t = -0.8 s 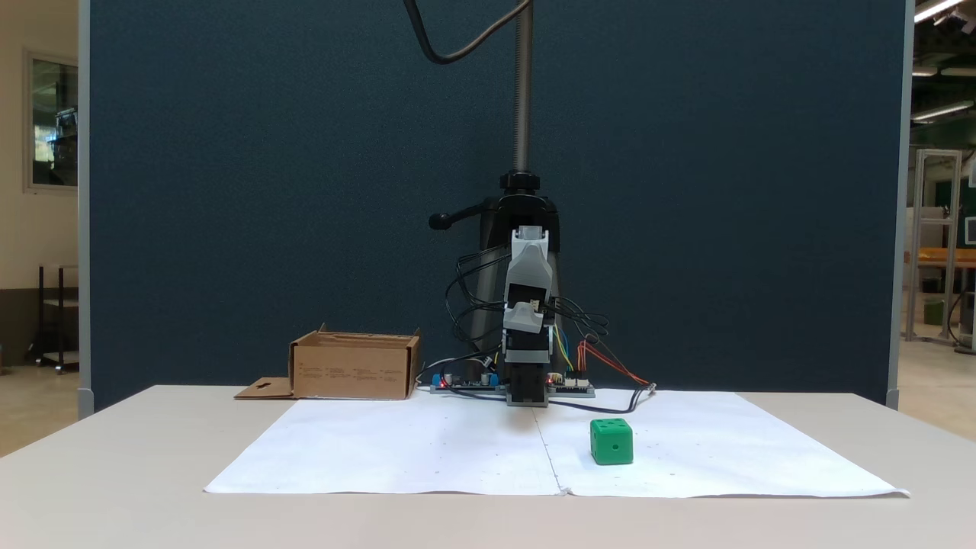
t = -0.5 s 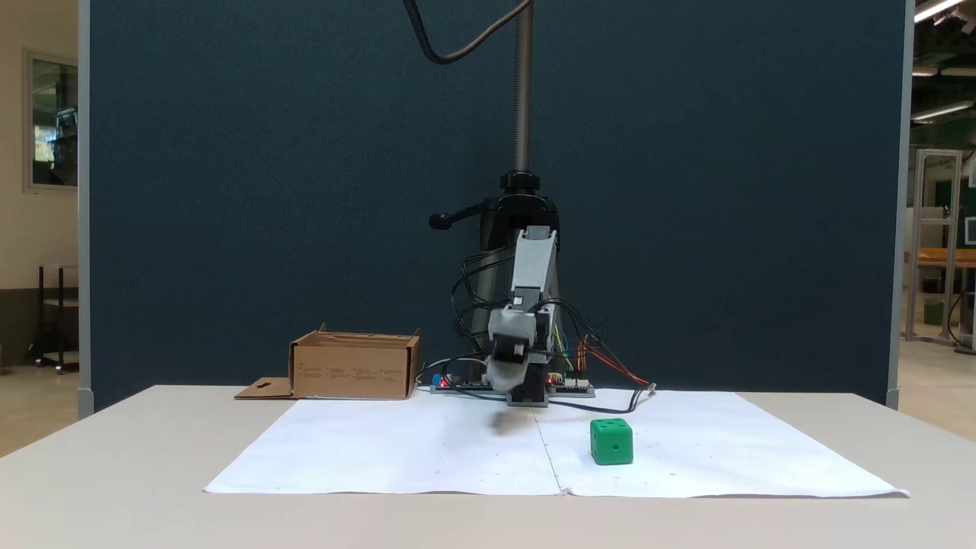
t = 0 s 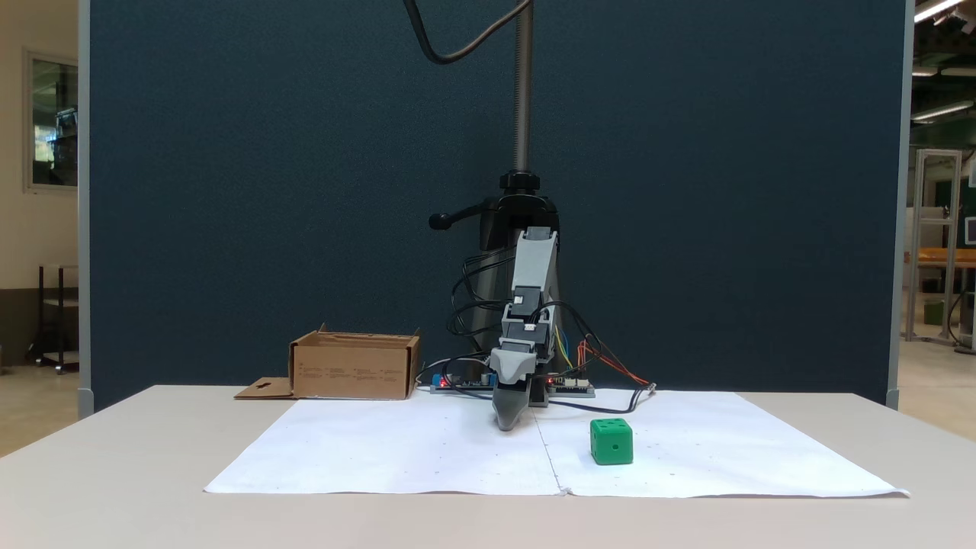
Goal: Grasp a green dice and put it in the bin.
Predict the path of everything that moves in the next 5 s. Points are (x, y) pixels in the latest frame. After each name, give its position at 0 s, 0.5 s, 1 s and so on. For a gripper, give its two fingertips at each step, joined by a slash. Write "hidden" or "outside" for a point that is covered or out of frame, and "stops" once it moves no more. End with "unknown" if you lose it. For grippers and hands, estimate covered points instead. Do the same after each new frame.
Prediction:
grey robot gripper: (505, 425)/(506, 429) (506, 425)/(508, 429) (515, 419)/(517, 419) (535, 364)/(543, 374) (534, 381)/(546, 381) (520, 384)/(538, 383) (512, 375)/(535, 377) (521, 378)/(540, 380) (574, 395)/(573, 391) (593, 419)/(589, 412) (602, 442)/(599, 434)

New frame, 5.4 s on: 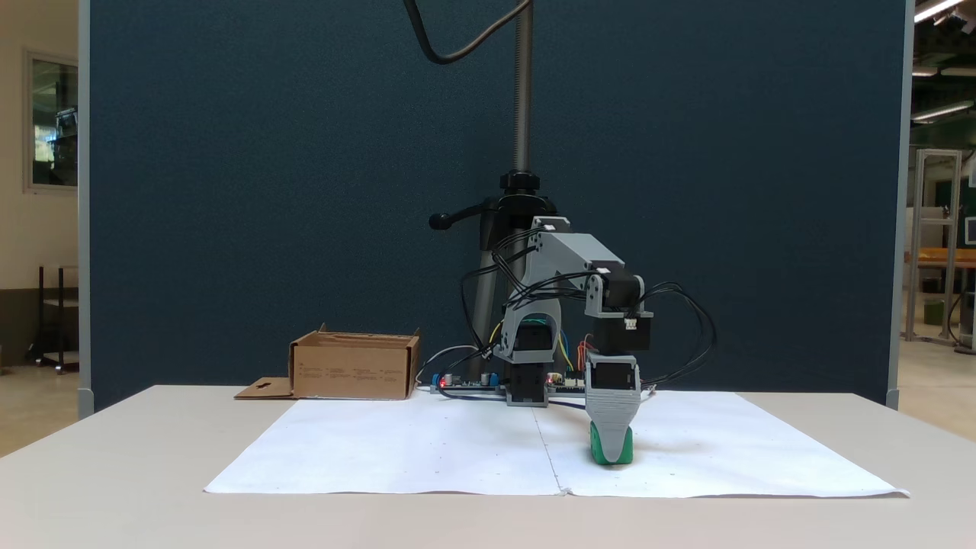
green dice: (612, 442) (551, 441) (384, 342) (375, 326) hidden hidden hidden hidden hidden hidden hidden
grey robot gripper: (612, 461)/(608, 448) (544, 459)/(552, 447) (357, 351)/(401, 352) (354, 334)/(391, 336) (351, 311)/(393, 323) (360, 303)/(405, 323) (437, 365)/(464, 375) (511, 427)/(513, 424) (541, 415)/(539, 419) (547, 348)/(546, 355) (561, 273)/(560, 279)

